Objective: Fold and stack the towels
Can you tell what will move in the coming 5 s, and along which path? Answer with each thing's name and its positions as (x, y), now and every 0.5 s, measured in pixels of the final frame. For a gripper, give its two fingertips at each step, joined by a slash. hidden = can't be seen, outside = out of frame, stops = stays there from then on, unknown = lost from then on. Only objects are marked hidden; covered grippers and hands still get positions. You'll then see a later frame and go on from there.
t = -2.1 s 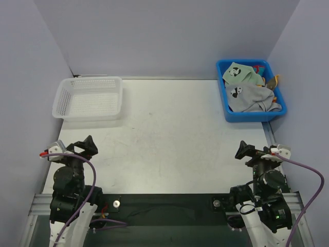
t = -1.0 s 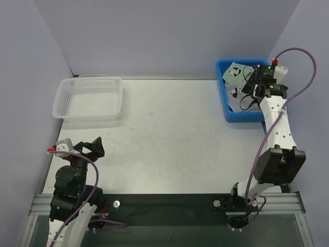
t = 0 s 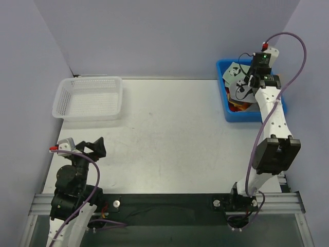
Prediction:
grey panda towel: (247, 92) (212, 87) (182, 98) (173, 162) stops
robot's left gripper: (84, 141)/(102, 136) (85, 141)/(102, 136) (93, 136)/(110, 133) (106, 137)/(122, 133) (140, 128)/(155, 125) (154, 128)/(165, 127) (157, 128)/(164, 128) (160, 128)/(162, 128) (161, 128)/(161, 128) (158, 130)/(158, 130) (157, 131)/(157, 131)
robot's right gripper: (252, 78)/(252, 78) (235, 33)/(235, 33) (180, 98)/(180, 98) (162, 170)/(171, 163) (189, 119)/(202, 121) (188, 115)/(201, 119) (186, 114)/(199, 118) (185, 115)/(197, 121) (189, 117)/(195, 120) (190, 115)/(198, 118) (184, 113)/(193, 115)

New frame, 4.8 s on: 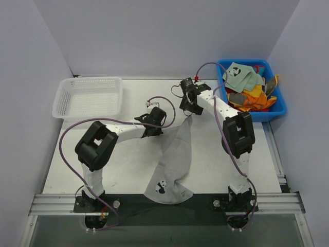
grey panda towel: (172, 164) (172, 164) (173, 163) (168, 156) (168, 155) (168, 155) (165, 143) (163, 112) (163, 100) (163, 112) (171, 125)
robot's left gripper: (157, 131)/(157, 131) (157, 132)/(157, 132) (153, 132)/(153, 132) (146, 123)/(146, 123) (150, 121)/(150, 121) (151, 121)/(151, 121) (149, 113)/(149, 113) (143, 80)/(143, 80) (130, 62)/(130, 62) (120, 79)/(120, 79) (130, 79)/(130, 79)
robot's right gripper: (185, 110)/(194, 113) (187, 118)/(191, 119) (193, 120)/(193, 120) (193, 119)/(193, 119) (192, 119)/(199, 121) (190, 116)/(193, 116) (193, 109)/(193, 109) (196, 77)/(196, 77) (198, 67)/(198, 67) (204, 78)/(205, 78) (204, 76)/(205, 76)

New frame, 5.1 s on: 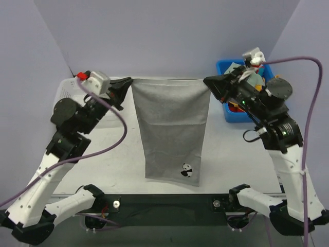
grey panda towel: (172, 127) (172, 135) (173, 132) (173, 138) (173, 144) (172, 142) (171, 131) (171, 132) (171, 135) stops
robot's left gripper: (132, 77)/(132, 77) (147, 87)/(147, 87) (148, 84)/(148, 84) (146, 101)/(146, 101) (151, 133)/(151, 133) (147, 143)/(147, 143) (147, 126)/(147, 126) (145, 117)/(145, 117) (145, 140)/(145, 140) (144, 140)/(144, 140) (145, 134)/(145, 134)
robot's right gripper: (203, 75)/(204, 74) (190, 88)/(191, 87) (190, 90)/(191, 90) (193, 104)/(193, 103) (194, 131)/(194, 131) (191, 141)/(191, 141) (191, 128)/(192, 128) (194, 119)/(194, 119) (190, 143)/(190, 143) (190, 142)/(191, 142) (193, 132)/(194, 132)

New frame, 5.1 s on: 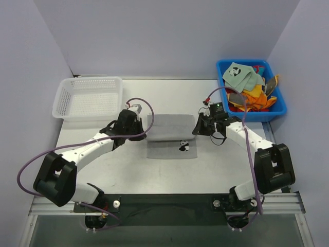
robot's left gripper: (145, 135)/(145, 135) (147, 148)/(147, 148) (148, 138)/(148, 138) (146, 129)/(146, 129) (147, 140)/(147, 140) (148, 148)/(148, 148) (149, 129)/(149, 129) (147, 132)/(147, 132) (139, 151)/(149, 151) (142, 144)/(155, 144) (146, 149)/(159, 150)
robot's right gripper: (193, 132)/(194, 133) (193, 144)/(193, 144) (193, 137)/(193, 137) (195, 129)/(195, 129) (196, 136)/(196, 136) (196, 144)/(196, 144) (198, 126)/(198, 126) (199, 129)/(199, 129) (198, 146)/(201, 146) (187, 140)/(196, 140) (186, 144)/(192, 143)

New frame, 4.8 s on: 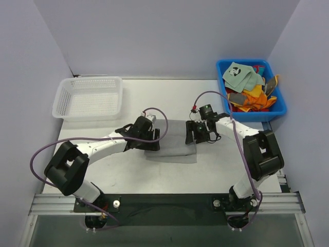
robot's left gripper: (147, 147)/(159, 148) (145, 153)/(157, 154) (143, 156)/(156, 156) (145, 150)/(155, 150) (148, 160)/(156, 159) (149, 157)/(160, 156) (152, 123)/(158, 121) (144, 123)/(154, 121) (147, 125)/(154, 124) (150, 122)/(151, 122) (148, 117)/(149, 117)
robot's right gripper: (186, 143)/(194, 142) (187, 150)/(190, 149) (188, 157)/(191, 157) (190, 156)/(192, 156) (191, 160)/(192, 161) (196, 148)/(200, 149) (187, 117)/(190, 117) (193, 117)/(198, 118) (191, 119)/(194, 120) (192, 118)/(192, 118) (193, 113)/(193, 113)

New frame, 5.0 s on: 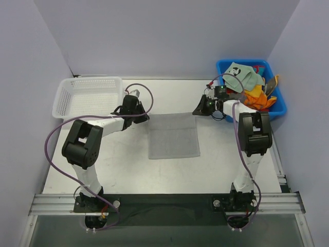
grey panda towel: (174, 136) (175, 133) (175, 133) (175, 133) (175, 134) (176, 141) (176, 149) (176, 154) stops
robot's left gripper: (148, 117)/(148, 117) (147, 117)/(150, 116) (140, 116)/(153, 115) (142, 113)/(154, 115) (139, 116)/(154, 117) (153, 145)/(164, 147) (147, 155)/(162, 159) (146, 124)/(159, 131) (150, 124)/(160, 132) stops
robot's right gripper: (194, 113)/(194, 113) (192, 110)/(193, 111) (190, 110)/(196, 111) (188, 109)/(195, 111) (191, 117)/(198, 118) (187, 142)/(189, 142) (187, 155)/(194, 153) (195, 129)/(202, 125) (195, 134)/(200, 130) (195, 135)/(199, 130) (195, 134)/(196, 133)

